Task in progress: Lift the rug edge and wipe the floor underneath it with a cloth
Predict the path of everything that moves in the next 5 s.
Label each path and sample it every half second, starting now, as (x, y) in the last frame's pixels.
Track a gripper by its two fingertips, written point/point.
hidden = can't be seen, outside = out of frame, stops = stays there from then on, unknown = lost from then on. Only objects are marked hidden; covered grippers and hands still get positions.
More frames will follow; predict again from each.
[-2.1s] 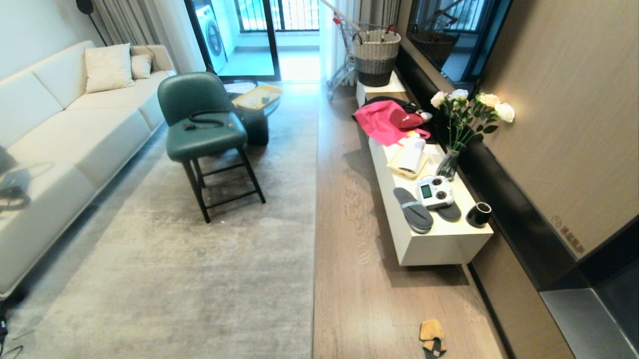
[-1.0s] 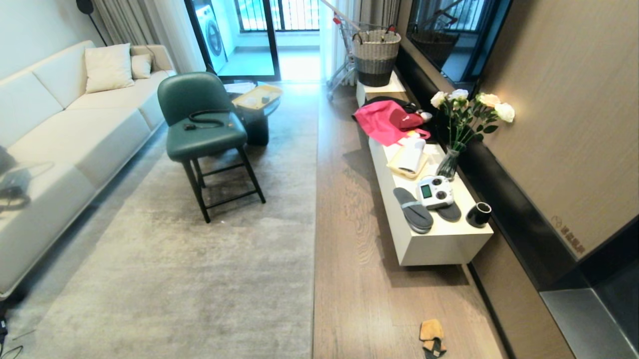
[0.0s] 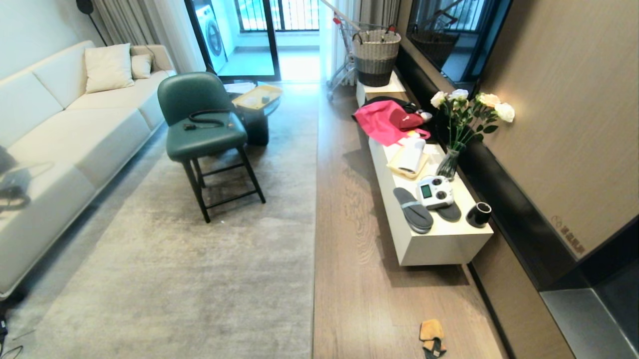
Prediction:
orange and dark gray cloth: (432, 338) (433, 338) (434, 337) (436, 336) (439, 334) (442, 331) (447, 326) (454, 320) (460, 313) (463, 311) (465, 310)

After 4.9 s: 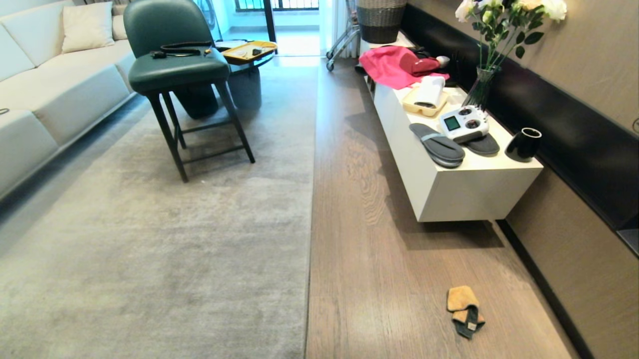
orange and dark gray cloth: (464, 310) (465, 309) (466, 308) (466, 308) (466, 307) (466, 306) (466, 305) (468, 296) (471, 282) (475, 268) (481, 255)

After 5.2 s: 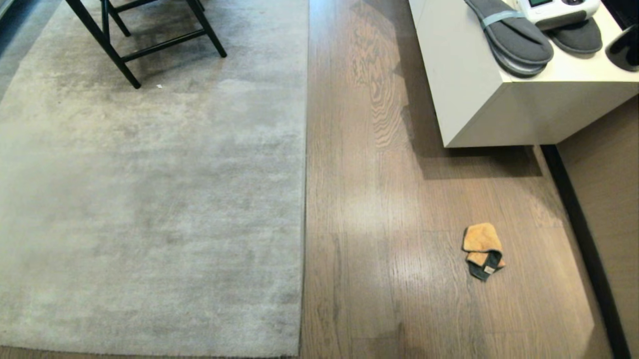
orange and dark gray cloth: (483, 250) (492, 238) (502, 226) (515, 215) (532, 204) (549, 193) (563, 184) stops

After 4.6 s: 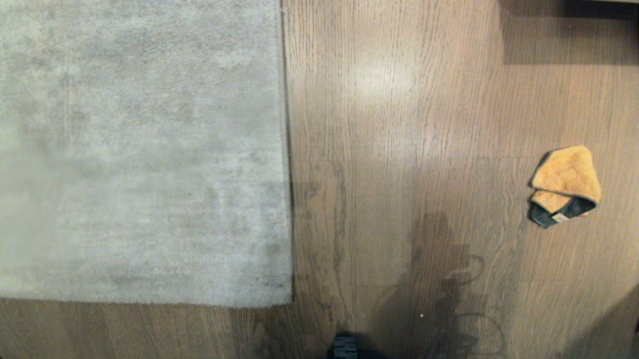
robot's right gripper: outside outside outside outside outside outside outside outside (605, 240)/outside (595, 225)/outside (610, 208)/outside

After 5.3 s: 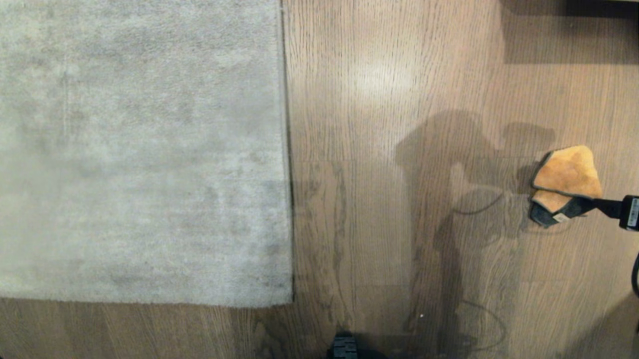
robot's right gripper: (604, 201)/outside (596, 184)/outside (588, 182)/outside (578, 198)/outside (567, 190)/(624, 206) (563, 190)/(618, 205) (559, 183)/(613, 197) (556, 183)/(609, 197) (559, 182)/(613, 197) (571, 186)/(599, 194) (585, 193)/(587, 193)

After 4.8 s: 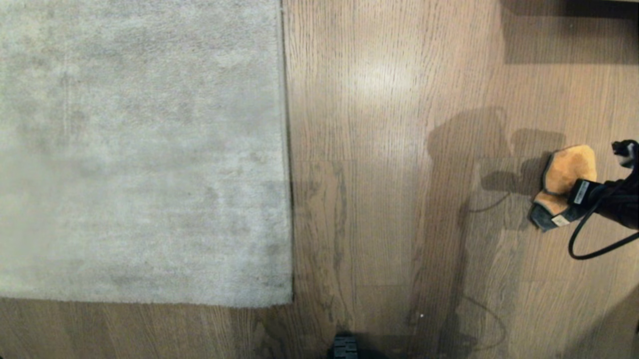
orange and dark gray cloth: (566, 186) (566, 189) (561, 195) (559, 217) (572, 228) (599, 245) (617, 259) (616, 300) (614, 321) (614, 333) (618, 334)
robot's right gripper: (584, 192)/(586, 192) (585, 194)/(587, 194) (582, 200)/(584, 201) (579, 226)/(581, 226) (593, 238)/(595, 238) (624, 257)/(627, 257) outside outside outside outside outside

